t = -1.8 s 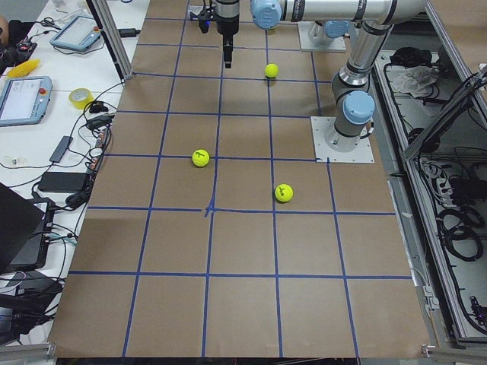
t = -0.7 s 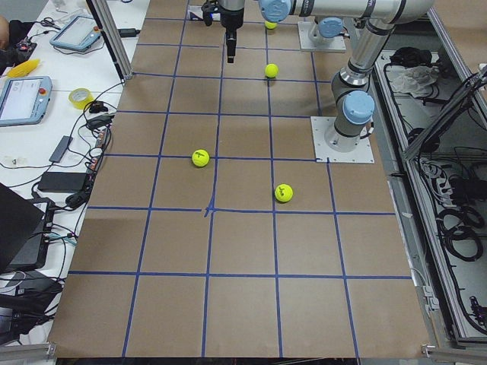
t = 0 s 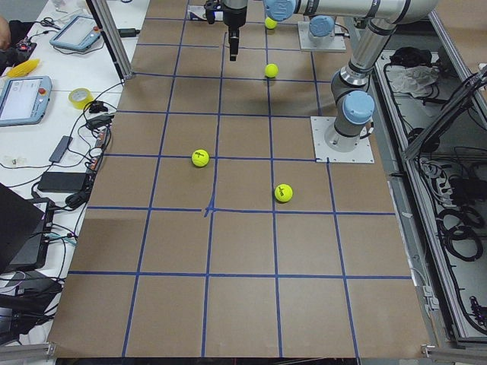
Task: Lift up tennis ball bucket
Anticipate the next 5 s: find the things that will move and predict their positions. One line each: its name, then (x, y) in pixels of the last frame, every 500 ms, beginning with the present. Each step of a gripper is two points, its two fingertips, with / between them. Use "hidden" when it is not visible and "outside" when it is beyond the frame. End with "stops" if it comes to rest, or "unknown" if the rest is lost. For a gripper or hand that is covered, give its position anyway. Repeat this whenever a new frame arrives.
clear tennis ball can: (207, 13) (207, 13) (207, 13) (207, 12) (206, 10) (206, 7) (206, 19) (207, 36) (208, 52) (209, 61) (211, 70)
robot's left gripper: (233, 61)/(232, 46) (235, 62)/(234, 47) (235, 63)/(234, 47) (236, 64)/(235, 48) (237, 64)/(236, 49) (237, 64)/(236, 49) (237, 64)/(236, 48) (236, 67)/(234, 51) (235, 70)/(232, 54) stops
robot's right gripper: outside outside (187, 11)/(189, 3) (191, 19)/(193, 12) (191, 19)/(193, 12) (187, 12)/(188, 5) (192, 32)/(188, 24) (201, 50)/(193, 42) (205, 68)/(193, 61) (213, 82)/(198, 79) (217, 88)/(202, 86)

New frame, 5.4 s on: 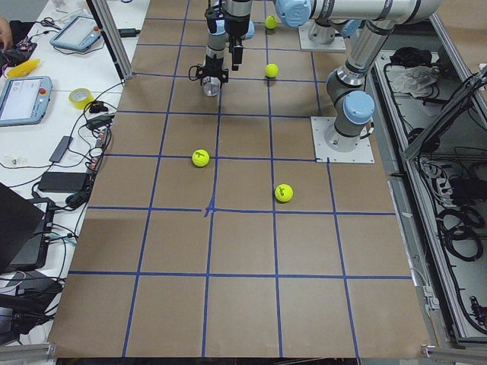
clear tennis ball can: (212, 77) (212, 77) (212, 77) (212, 77) (212, 77) (212, 77) (212, 77) (212, 77) (208, 76) (194, 76) (181, 76)
robot's left gripper: (235, 71)/(232, 55) (234, 73)/(230, 56) (229, 78)/(225, 61) (208, 83)/(205, 63) (197, 83)/(192, 62) (200, 83)/(196, 63) (206, 88)/(202, 69) (212, 88)/(207, 71) (209, 80)/(207, 75) (185, 65)/(185, 63) (175, 62)/(175, 60)
robot's right gripper: (220, 88)/(204, 85) (218, 79)/(200, 75) (220, 38)/(202, 32) outside outside outside outside outside stops

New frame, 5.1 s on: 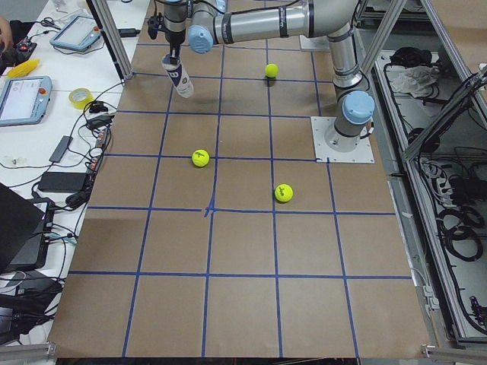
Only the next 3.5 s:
clear tennis ball can: (178, 76) (184, 79) (189, 81) stops
robot's left gripper: (176, 63)/(176, 62) (183, 65)/(184, 64) (188, 67)/(189, 66) (188, 67)/(191, 62) (186, 58)/(194, 46) (191, 49)/(197, 37) (199, 70)/(202, 55) (214, 74)/(215, 59)

